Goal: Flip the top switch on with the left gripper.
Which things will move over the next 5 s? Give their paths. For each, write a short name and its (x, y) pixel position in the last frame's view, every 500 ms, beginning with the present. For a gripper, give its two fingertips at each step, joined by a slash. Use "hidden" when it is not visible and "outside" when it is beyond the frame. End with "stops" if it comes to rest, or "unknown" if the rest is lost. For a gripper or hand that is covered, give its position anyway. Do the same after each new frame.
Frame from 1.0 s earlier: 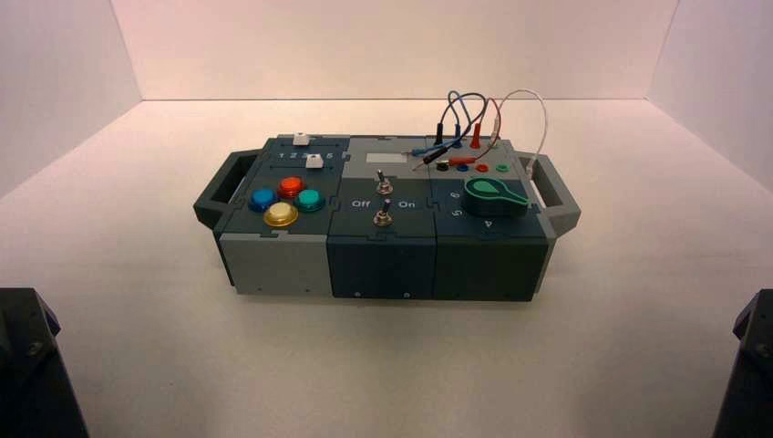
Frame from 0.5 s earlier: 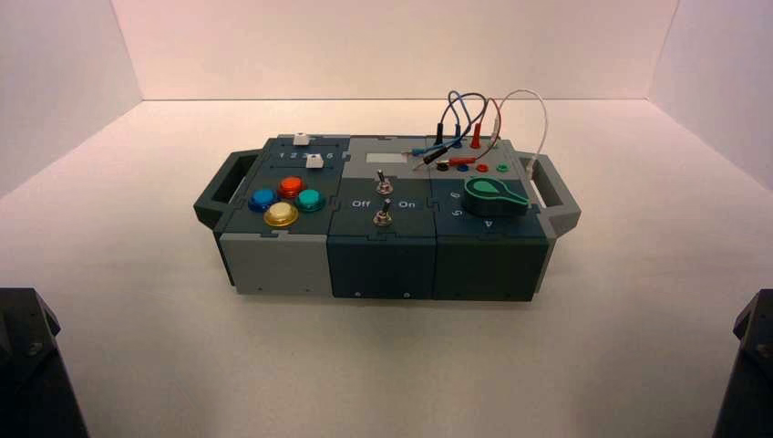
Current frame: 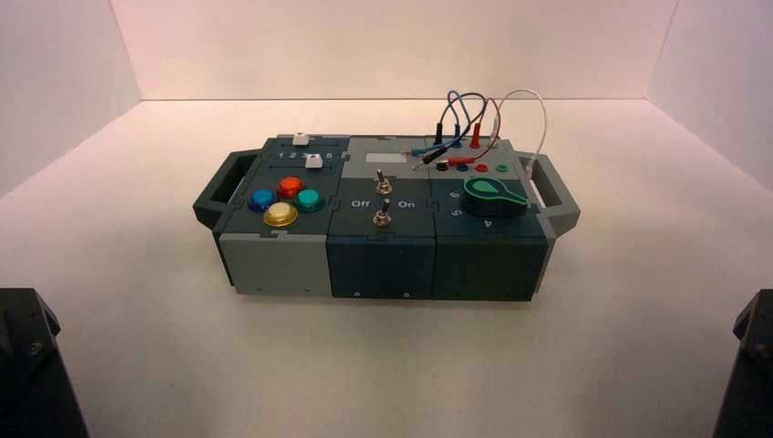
robot's left gripper: outside outside (157, 7)/(157, 7) (187, 29)/(187, 29) (223, 46)/(223, 46) (247, 67)/(247, 67) (254, 79)/(254, 79) (264, 80)/(264, 80) (285, 77)/(285, 77) (316, 115)/(316, 115) (339, 125)/(339, 125)
robot's right gripper: outside outside outside (510, 33)/(511, 33) (533, 82)/(534, 82) (545, 116)/(546, 115) (553, 163)/(554, 163) (542, 188)/(542, 188) (532, 184)/(532, 184) stops

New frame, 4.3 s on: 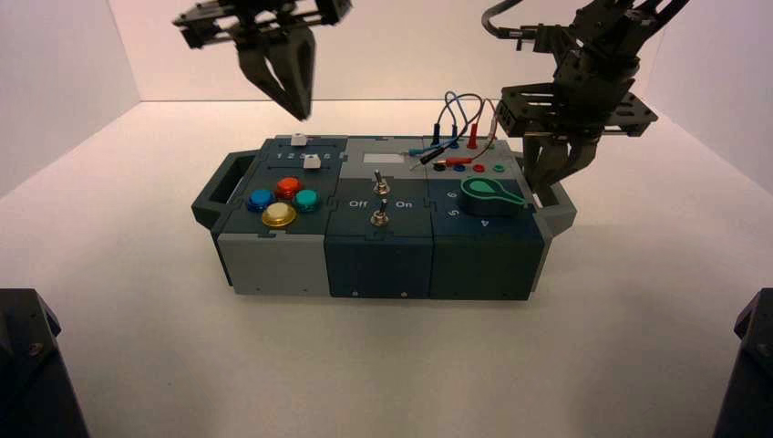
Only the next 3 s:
robot's left gripper: (302, 103)/(302, 103) (328, 125)/(328, 125) (361, 143)/(361, 143) (355, 155)/(355, 155) (361, 167)/(361, 167) (367, 171)/(367, 171) (373, 170)/(373, 170)

